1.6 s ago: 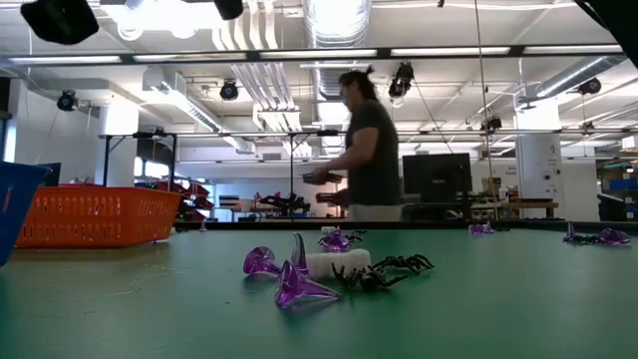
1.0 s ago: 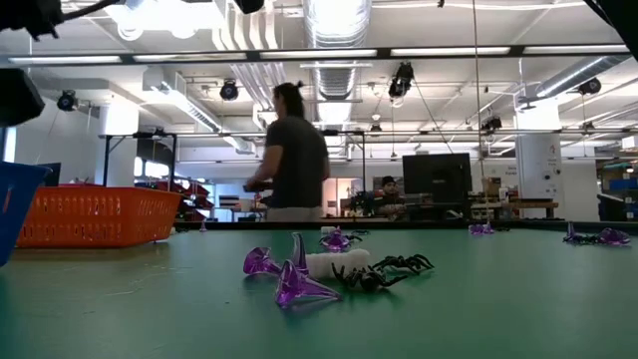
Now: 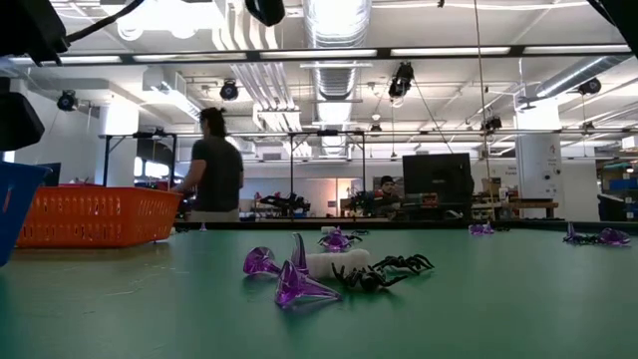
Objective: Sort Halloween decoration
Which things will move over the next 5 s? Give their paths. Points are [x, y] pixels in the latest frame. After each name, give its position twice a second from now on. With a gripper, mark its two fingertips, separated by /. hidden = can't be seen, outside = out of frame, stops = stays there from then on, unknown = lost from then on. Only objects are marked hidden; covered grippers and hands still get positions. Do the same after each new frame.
robot's left gripper: outside [28, 116]/[11, 101] [131, 26]/[128, 19] [160, 6]/[160, 3] [162, 38]/[166, 38] [146, 83]/[152, 85] [178, 140]/[185, 140] [202, 158]/[209, 157] [208, 186]/[215, 185] [205, 206]/[211, 205] [200, 223]/[207, 223]
robot's right gripper: outside outside [269, 25]/[274, 33] [271, 36]/[274, 42] [278, 62]/[281, 66] [275, 83]/[278, 86] [289, 120]/[292, 123] [292, 131]/[295, 134] stops

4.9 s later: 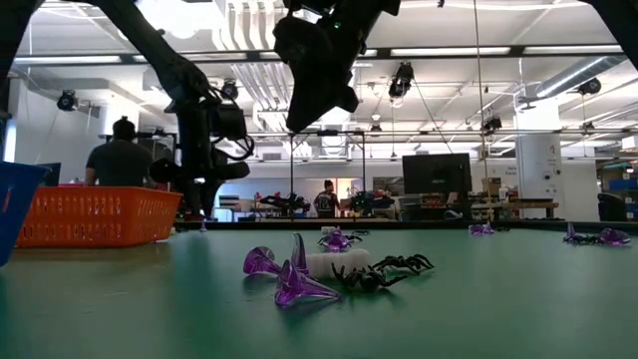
purple plastic gem: [203, 226] [203, 226] [203, 226] [203, 226] [202, 205] [185, 178] [147, 164] [113, 168] [106, 177] [107, 189] hidden
robot's left gripper: [201, 218]/[208, 218] [202, 226]/[209, 226] [201, 226]/[208, 226] [204, 226]/[204, 226] [211, 211]/[211, 211] [192, 169]/[192, 169] [143, 163]/[143, 163] [116, 158]/[116, 158] [100, 180]/[100, 180] [101, 186]/[101, 186] [114, 190]/[113, 189]
robot's right gripper: [291, 128]/[294, 131] [291, 128]/[294, 131] [291, 128]/[294, 131] [291, 128]/[294, 131] [291, 128]/[294, 131] [295, 130]/[298, 132] [308, 132]/[312, 135] [308, 118]/[314, 122] [309, 102]/[318, 107] [313, 95]/[321, 100] [313, 95]/[322, 101]

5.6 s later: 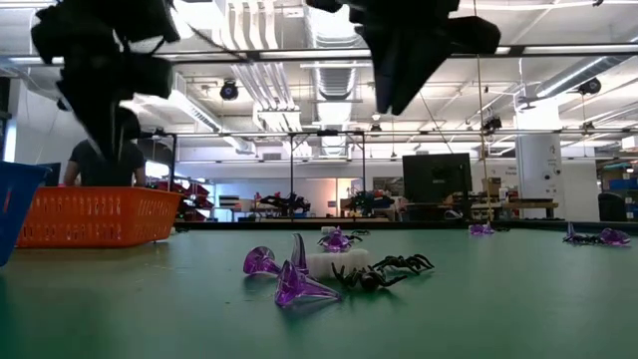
robot's left gripper: [112, 162]/[107, 154] [159, 125]/[158, 125] [153, 124]/[153, 123] [147, 118]/[148, 116] [149, 116]/[151, 115] [150, 116]/[152, 115] stops
robot's right gripper: [388, 113]/[396, 115] [382, 110]/[389, 111] [374, 115]/[380, 115] [455, 123]/[461, 123] [504, 161]/[512, 160] [533, 185]/[548, 183] [552, 198]/[570, 197] [564, 206]/[579, 202] [576, 223]/[594, 219] [564, 225]/[580, 222] [568, 232]/[580, 230]

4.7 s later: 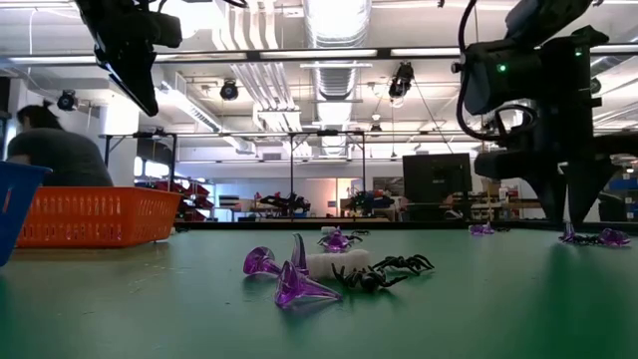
purple plastic gem: [569, 232] [570, 232] [557, 226] [482, 203] [369, 176] [290, 161] [223, 147] [171, 142] [149, 146] [138, 164] [142, 177]
robot's left gripper: [154, 115]/[156, 113] [155, 115]/[156, 113] [154, 115]/[156, 113] [152, 112]/[154, 109] [152, 107]/[153, 104] [149, 97]/[149, 94] [148, 93]/[148, 90] [147, 90]/[147, 86] stops
robot's right gripper: [563, 227]/[579, 224] [569, 232]/[577, 231] [570, 231]/[571, 231] [469, 201]/[469, 201] [373, 172]/[373, 172] [280, 151]/[281, 151] [225, 142]/[225, 142] [172, 140]/[172, 140] [152, 141]/[153, 141] [141, 153]/[142, 153] [147, 169]/[148, 169]

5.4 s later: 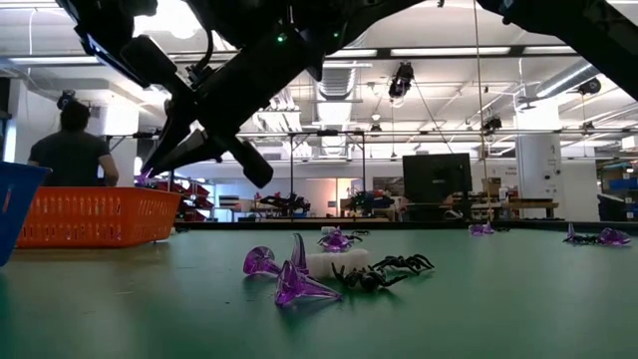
robot's left gripper: [148, 86]/[148, 82] [150, 85]/[150, 80] [150, 85]/[150, 80] [156, 92]/[156, 88] [168, 70]/[165, 62] [174, 80]/[170, 70] [204, 73]/[199, 60] [235, 96]/[234, 84] [231, 103]/[225, 87] [247, 128]/[243, 109] [254, 116]/[245, 97]
robot's right gripper: [148, 170]/[148, 170] [138, 161]/[148, 169] [182, 146]/[193, 153] [302, 127]/[310, 130] [346, 176]/[353, 177] [379, 119]/[389, 121] outside/[392, 4] outside outside outside outside

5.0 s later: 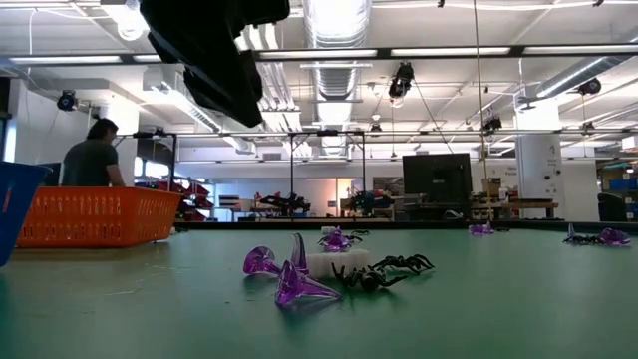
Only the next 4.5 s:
white plastic piece: [336, 264] [336, 264] [336, 264] [336, 264] [335, 265] [334, 265] [336, 265] [335, 257] [327, 237] [320, 217]
robot's left gripper: [254, 116]/[245, 97] [229, 71]/[221, 53] [205, 50]/[196, 33] [197, 25]/[190, 8] [187, 17]/[180, 1] [182, 24]/[175, 9] stops
robot's right gripper: outside outside [365, 67]/[367, 73] [355, 135]/[358, 143] [346, 182]/[350, 189] [333, 264]/[338, 267] [344, 264]/[348, 268] [349, 260]/[352, 266] [361, 277]/[363, 279] [335, 242]/[335, 243]

